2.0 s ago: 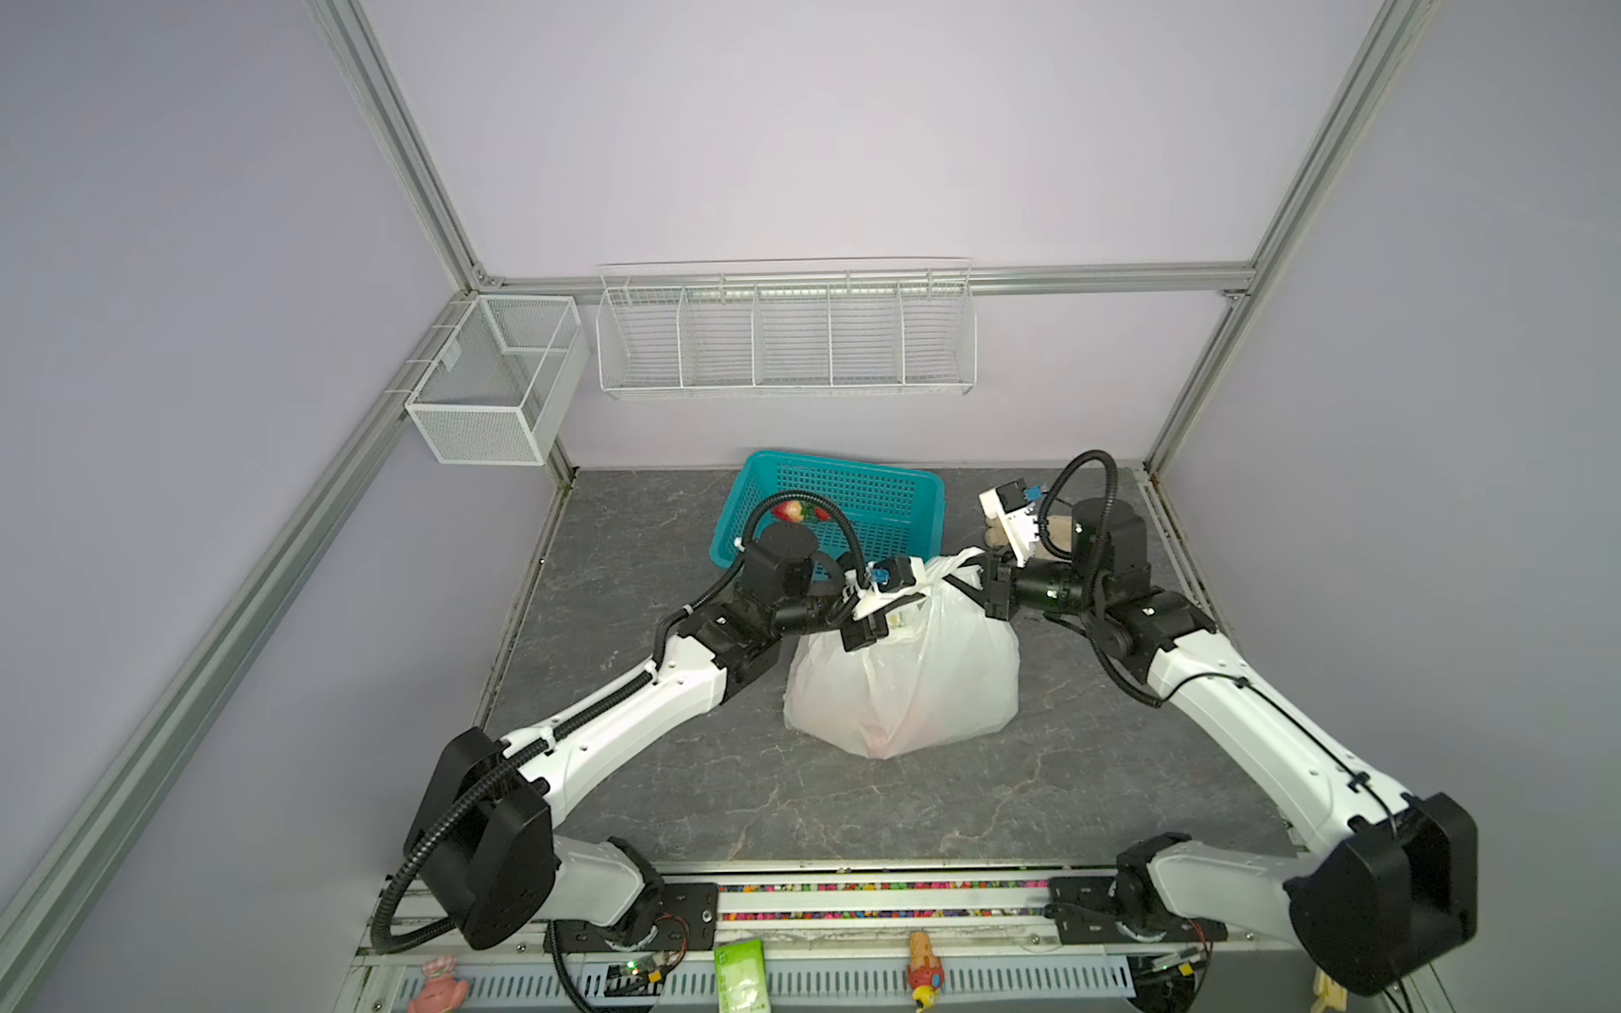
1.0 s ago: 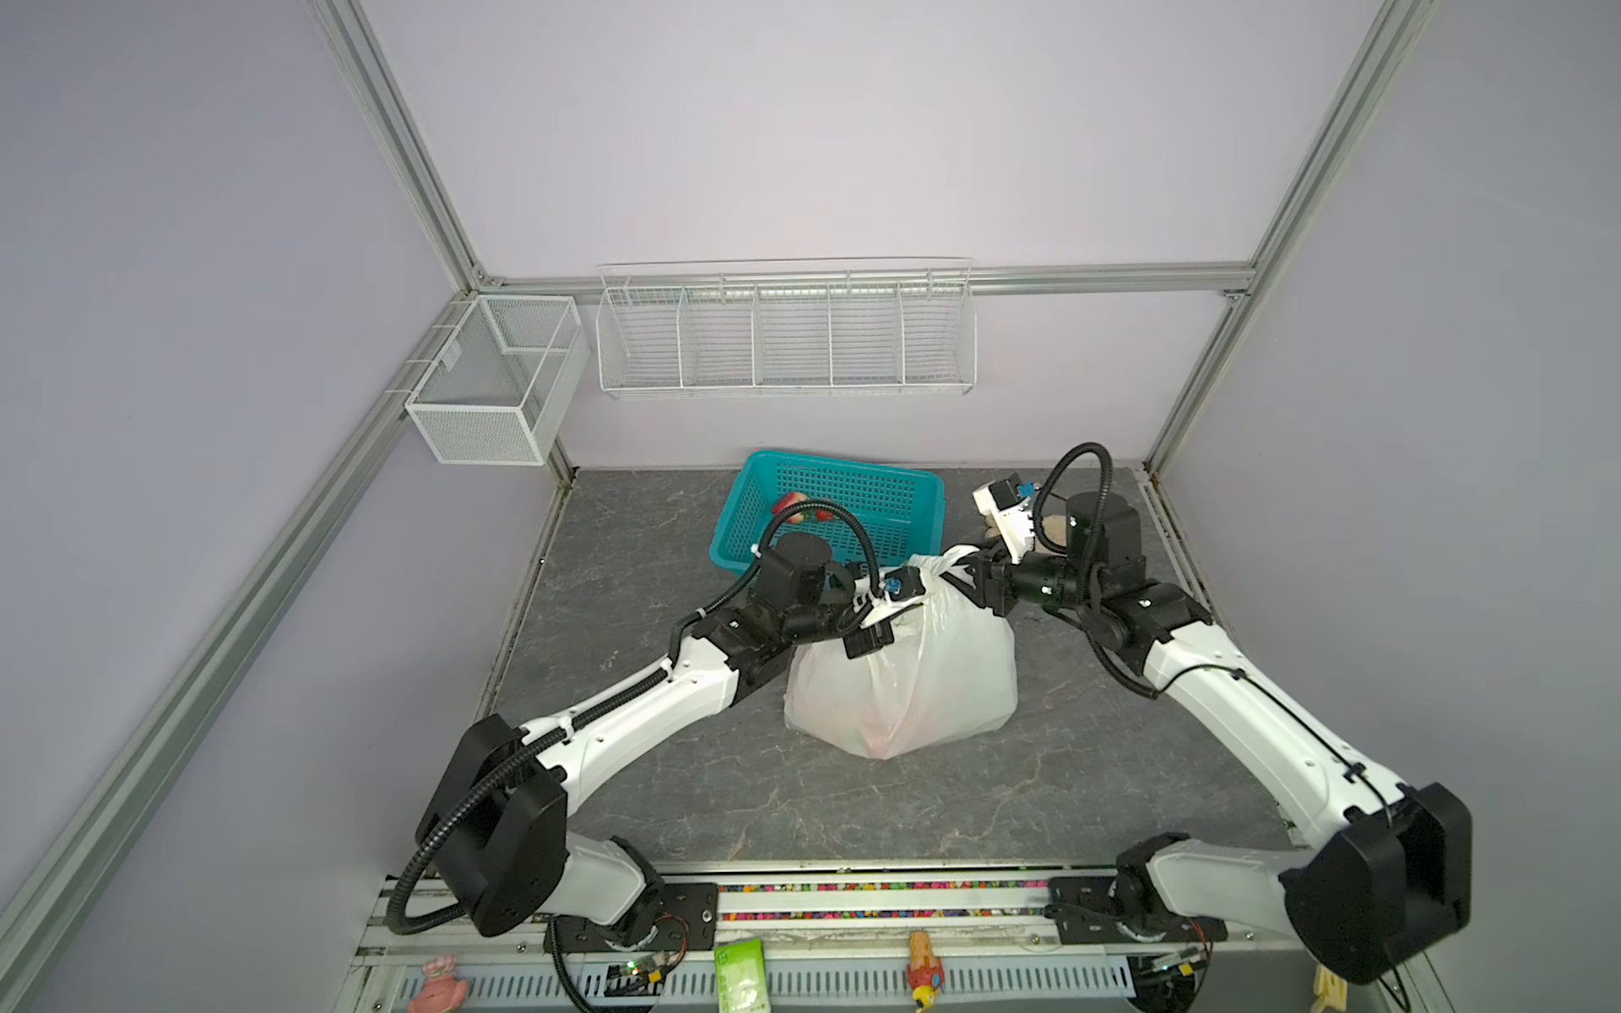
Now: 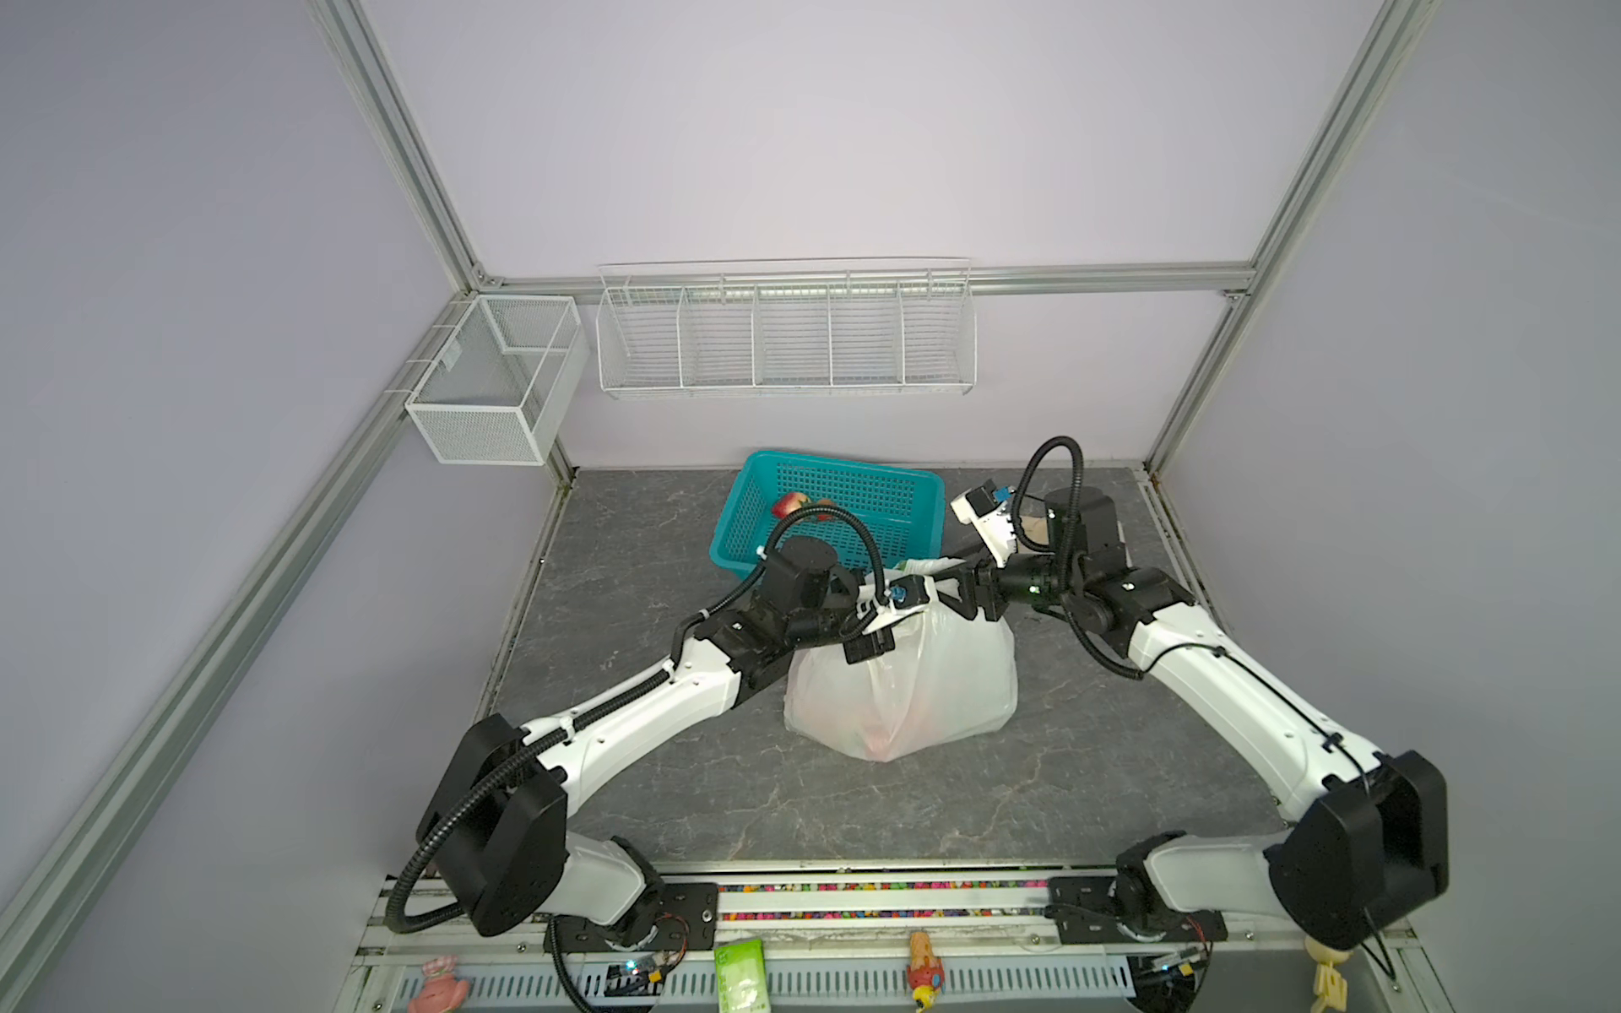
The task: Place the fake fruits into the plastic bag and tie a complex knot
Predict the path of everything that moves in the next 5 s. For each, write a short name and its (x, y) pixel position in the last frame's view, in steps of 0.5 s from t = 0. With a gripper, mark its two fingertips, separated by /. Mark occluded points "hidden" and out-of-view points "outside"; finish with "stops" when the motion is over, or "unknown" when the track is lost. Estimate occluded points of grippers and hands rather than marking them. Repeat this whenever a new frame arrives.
left gripper: (924, 610)/(919, 605) (908, 620)/(903, 614) (897, 623)/(891, 615) (906, 599)/(898, 591) (904, 587)/(897, 581) (904, 596)/(897, 589) (902, 593)/(897, 588) (905, 588)/(898, 583) (909, 595)/(901, 590) (924, 593)/(917, 586) (934, 593)/(926, 584)

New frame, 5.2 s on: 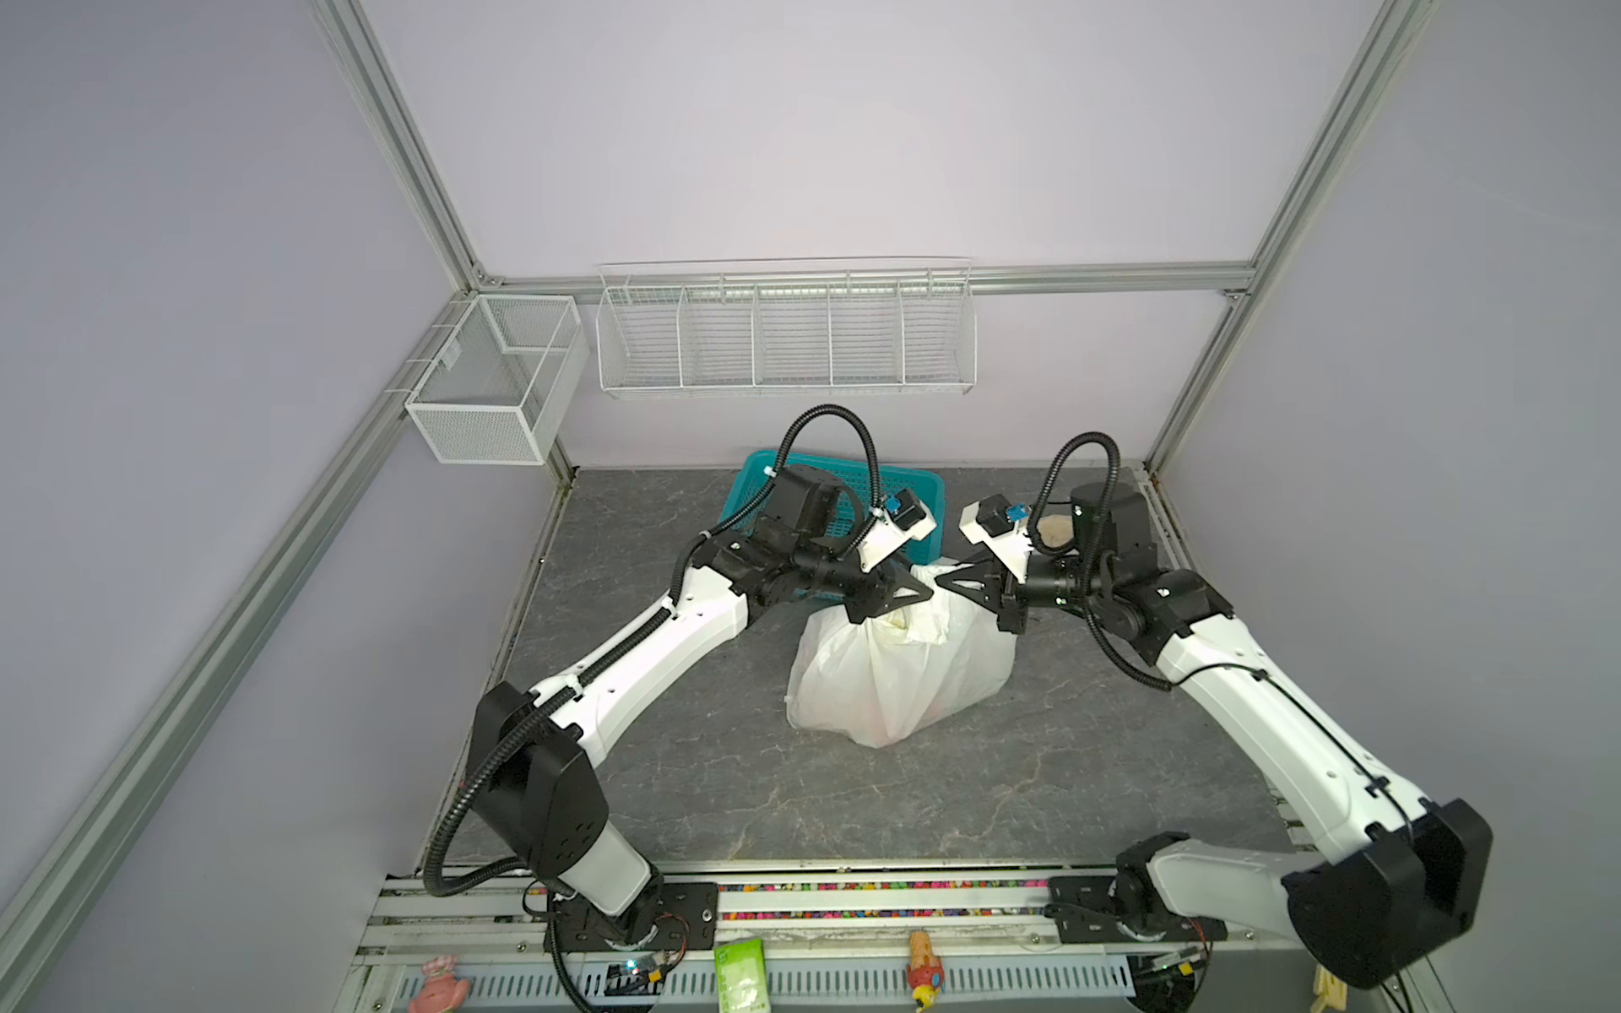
left gripper: (935, 595)/(927, 585) (924, 588)/(919, 580) (924, 582)/(919, 575) (919, 583)/(914, 575) (904, 603)/(899, 598) (904, 588)/(899, 582) (919, 592)/(914, 585) (944, 605)/(937, 595) (952, 632)/(944, 624) (961, 645)/(941, 626) (968, 655)/(936, 623)

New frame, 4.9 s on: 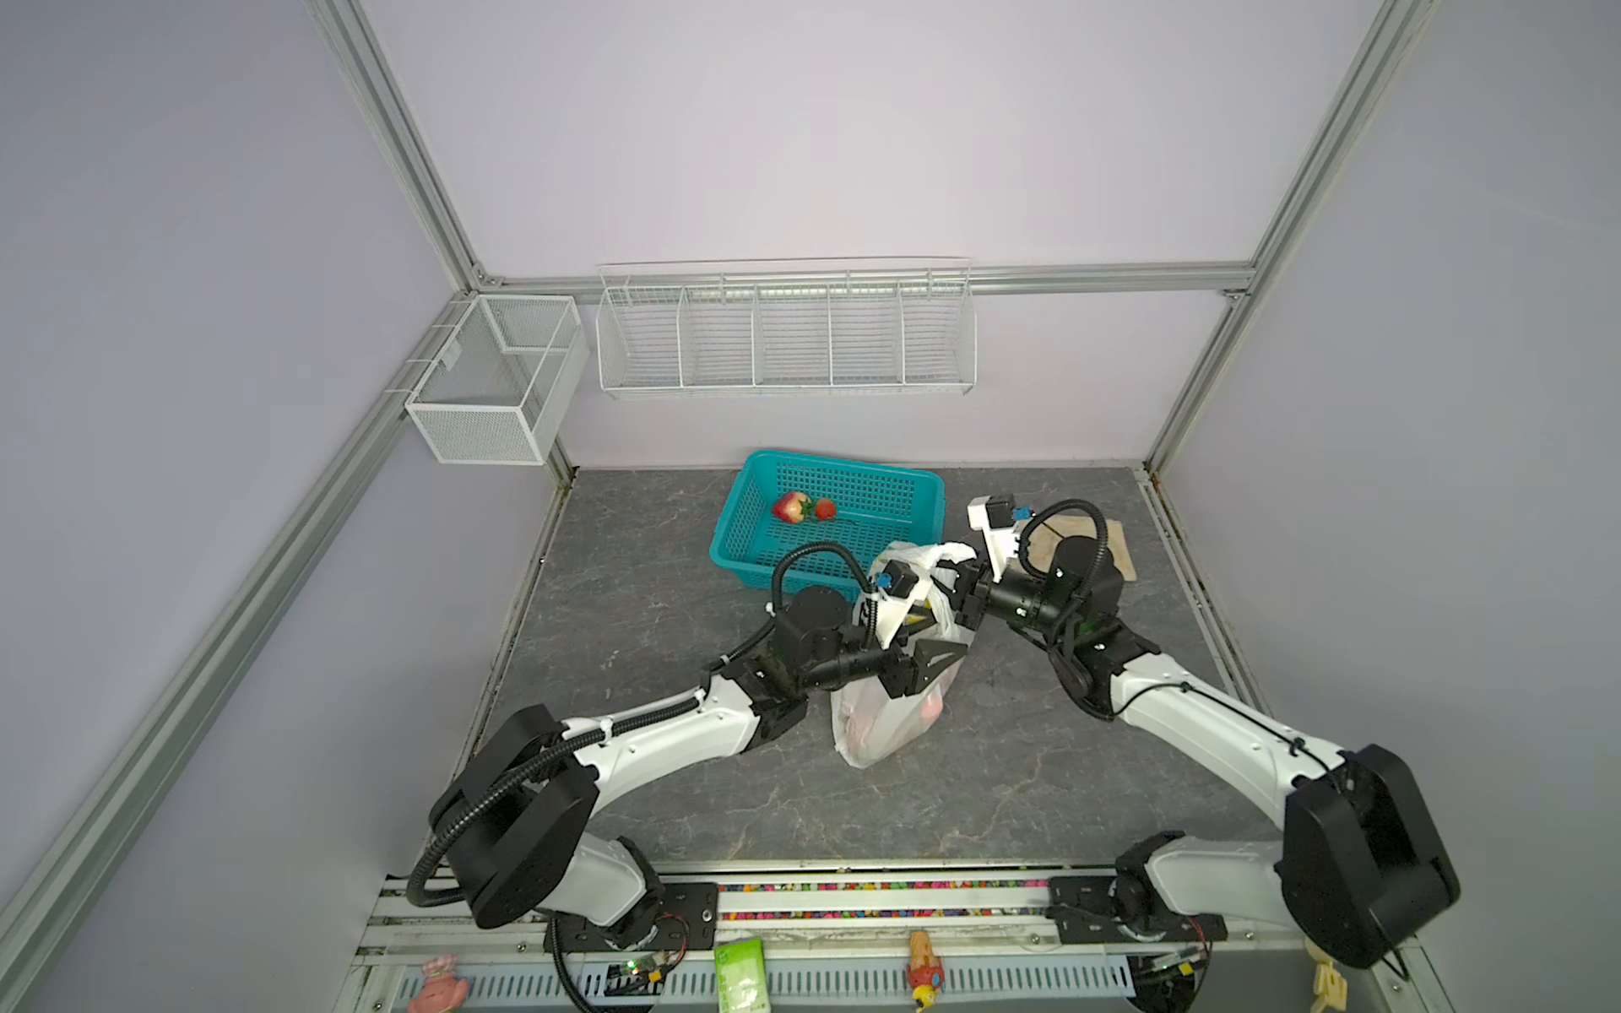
left gripper: (970, 651)/(937, 620) (950, 671)/(917, 628) (897, 638)/(887, 636) (876, 598)/(871, 590) (892, 585)/(884, 577) (887, 586)/(881, 580) stops
right gripper: (932, 575)/(940, 562) (922, 582)/(932, 567) (914, 582)/(927, 567) (912, 582)/(924, 565) (907, 582)/(919, 567) (911, 586)/(933, 566) (915, 589)/(947, 565) (938, 603)/(966, 578) (948, 602)/(971, 578) (940, 582)/(957, 567) (960, 586)/(965, 581)

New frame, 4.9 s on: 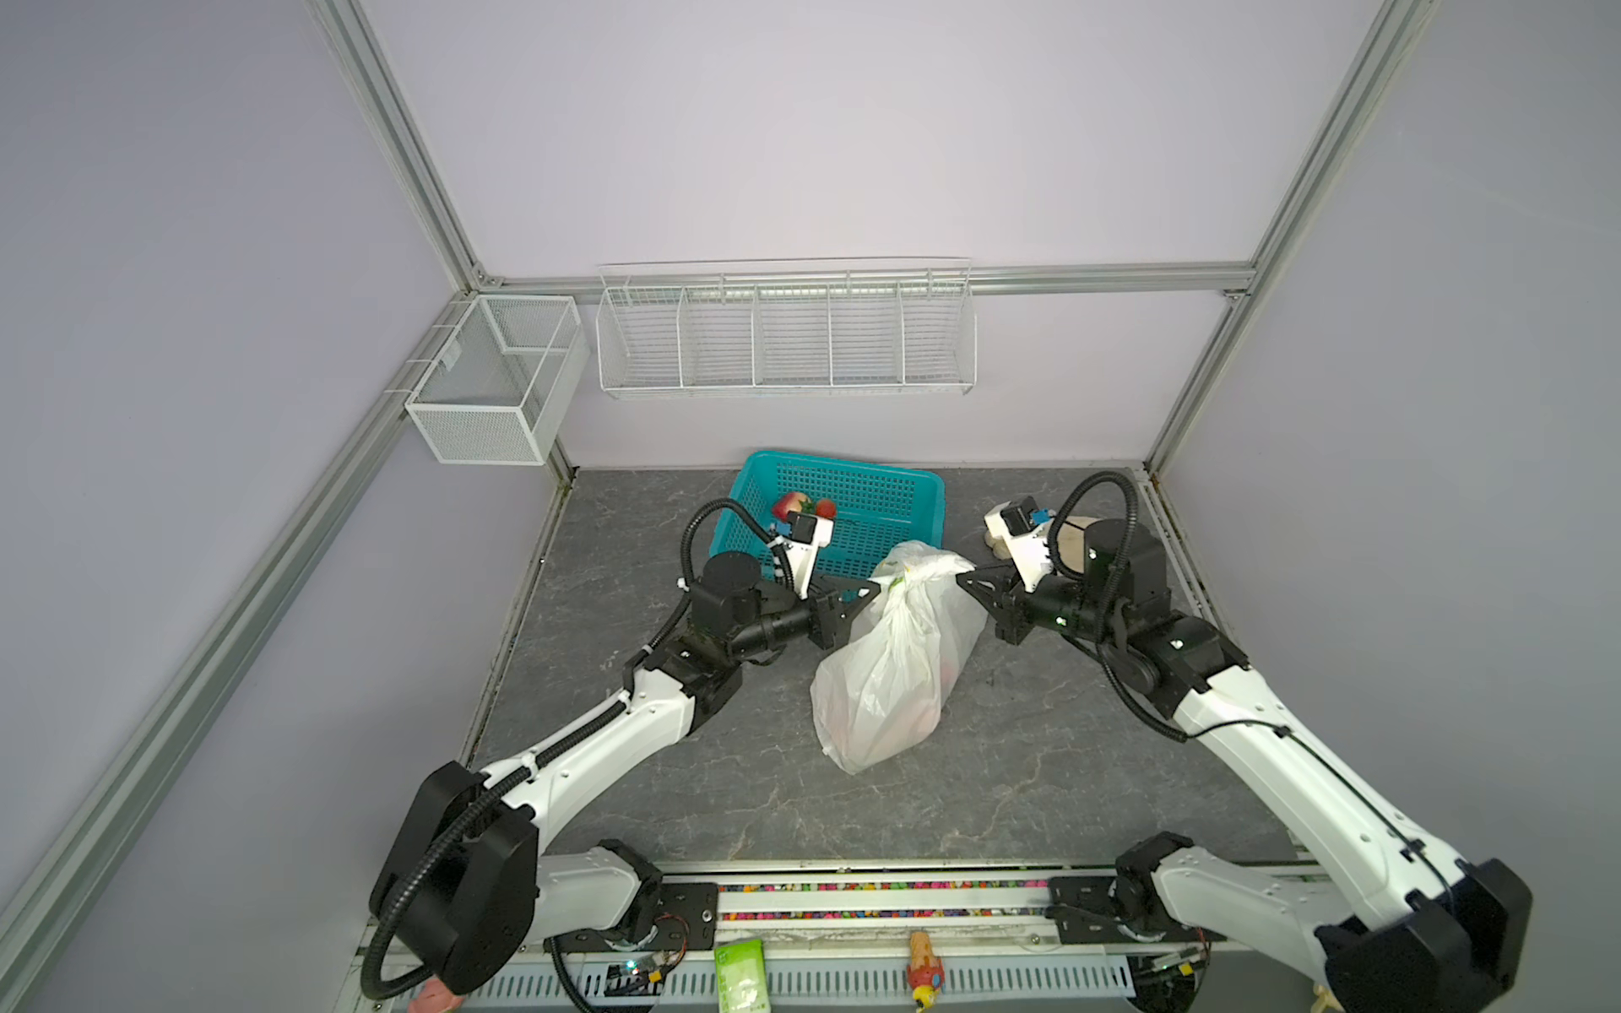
left gripper: (881, 588)/(876, 582) (854, 582)/(848, 577) (821, 590)/(816, 585) (808, 605)/(803, 599) (801, 617)/(796, 612) (798, 629)/(793, 624) (784, 643)/(769, 622) (748, 640)/(730, 612) (717, 627)/(701, 596) stops
right gripper: (955, 580)/(960, 575) (980, 610)/(985, 605) (978, 651)/(983, 646) (989, 656)/(994, 651) (996, 666)/(1001, 661) (1002, 679)/(1007, 674) (1020, 672)/(1016, 650) (1047, 638)/(1044, 603) (1059, 639)/(1057, 602) (1057, 649)/(1056, 611) (1051, 654)/(1051, 616)

